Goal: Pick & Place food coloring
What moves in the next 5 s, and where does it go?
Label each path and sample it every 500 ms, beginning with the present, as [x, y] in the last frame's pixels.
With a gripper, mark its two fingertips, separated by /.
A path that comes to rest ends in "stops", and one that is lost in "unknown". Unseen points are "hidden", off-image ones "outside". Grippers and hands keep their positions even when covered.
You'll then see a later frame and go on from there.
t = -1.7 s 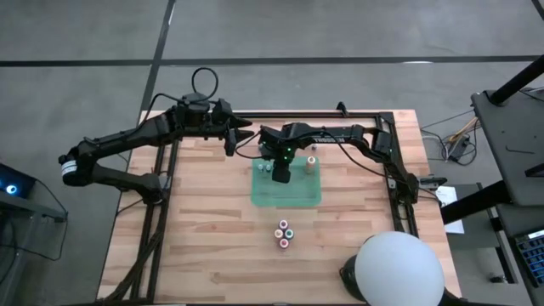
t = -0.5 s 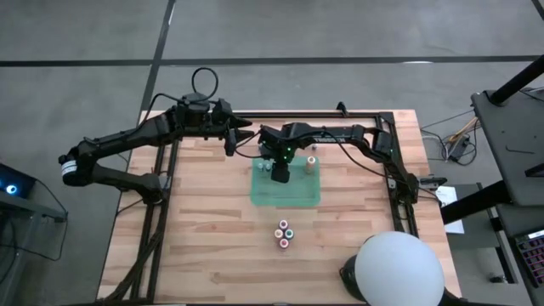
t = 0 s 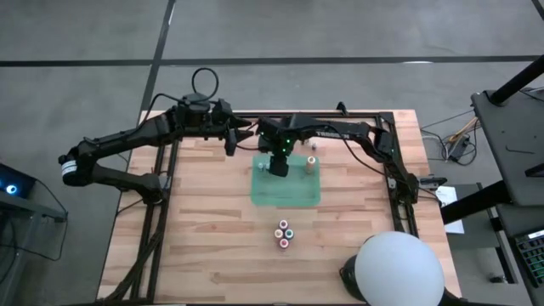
robot's left gripper: [251, 123]/[254, 131] [236, 119]/[240, 126] [231, 119]/[236, 126] [230, 128]/[233, 134] [238, 129]/[241, 135] [247, 133]/[248, 140] [252, 138]/[253, 145] [253, 140]/[255, 146] [253, 140]/[255, 147] [256, 136]/[257, 143] [258, 141]/[259, 148]
robot's right gripper: [273, 163]/[274, 157] [280, 148]/[281, 142] [302, 128]/[304, 122] [327, 106]/[332, 99] [332, 101]/[338, 95] stops

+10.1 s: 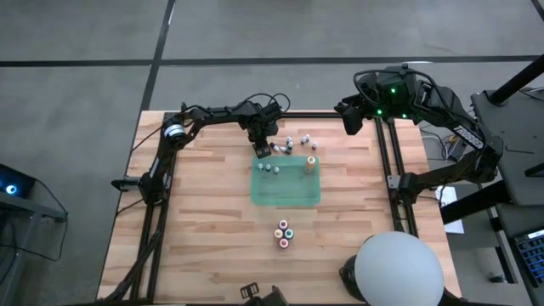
blue food coloring bottle: hidden hidden hidden [286, 122] [290, 129] [292, 137] [293, 140] stops
robot's left gripper: [260, 144]/[261, 147] [260, 144]/[260, 146] [263, 134]/[264, 136] [278, 124]/[278, 127] [290, 131]/[289, 132] [292, 141]/[290, 142] stops
robot's right gripper: [335, 108]/[341, 101] [335, 108]/[341, 101] [335, 108]/[341, 101] [335, 109]/[341, 101] [327, 119]/[331, 111] [315, 128]/[316, 118] [304, 140]/[302, 129] [299, 143]/[297, 131] [299, 145]/[297, 133] stops

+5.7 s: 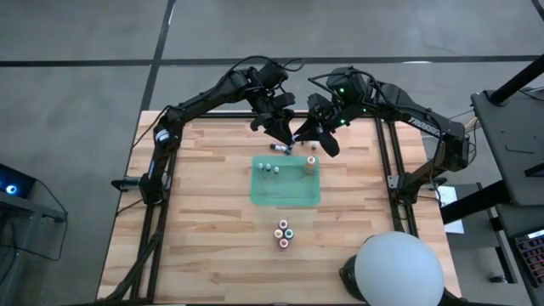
blue food coloring bottle: [293, 141] [292, 141] [293, 143] [293, 149] [293, 153] [291, 155] [288, 158] [289, 155] [290, 153] hidden hidden
robot's left gripper: [292, 144]/[290, 145] [292, 144]/[289, 145] [293, 144]/[288, 145] [288, 133]/[283, 134] [271, 135]/[266, 136] [259, 131]/[254, 135] [246, 118]/[243, 125] [232, 104]/[230, 112] [227, 92]/[225, 100] [234, 86]/[235, 93] [235, 90]/[237, 96]
robot's right gripper: [295, 139]/[295, 137] [295, 140]/[295, 138] [296, 141]/[295, 139] [297, 149]/[296, 147] [298, 151]/[297, 149] [297, 149]/[297, 147] [287, 157]/[287, 155] [289, 156]/[289, 154] [290, 157]/[291, 155] [289, 159]/[289, 157] [286, 165]/[286, 163]

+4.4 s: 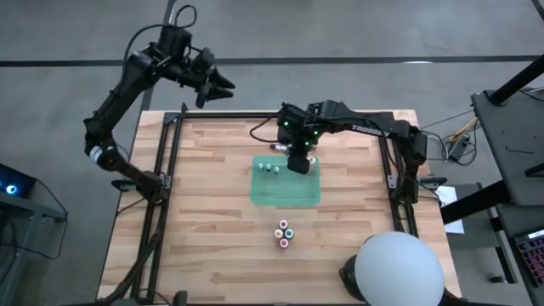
robot's right gripper: [290, 157]/[290, 155] [287, 164]/[287, 162] [283, 166]/[283, 164] [282, 166]/[282, 164] [284, 170]/[284, 168] [282, 167]/[282, 165] [283, 170]/[283, 168] [284, 171]/[284, 167] [279, 168]/[280, 161] [274, 153]/[275, 145] [282, 140]/[283, 135]

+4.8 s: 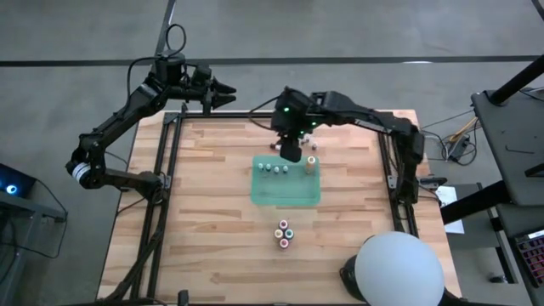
robot's left gripper: [235, 90]/[236, 96] [239, 93]/[240, 98] [242, 91]/[243, 99] [248, 97]/[249, 105] [259, 99]/[259, 109] [267, 112]/[267, 123] [271, 125]/[271, 136] [271, 132]/[271, 143] [272, 133]/[270, 143] [273, 138]/[272, 148] [273, 138]/[271, 149]
robot's right gripper: [278, 143]/[278, 137] [289, 138]/[291, 133] [293, 140]/[297, 132] [299, 132]/[304, 121] [312, 120]/[318, 109] [314, 121]/[319, 111] stops

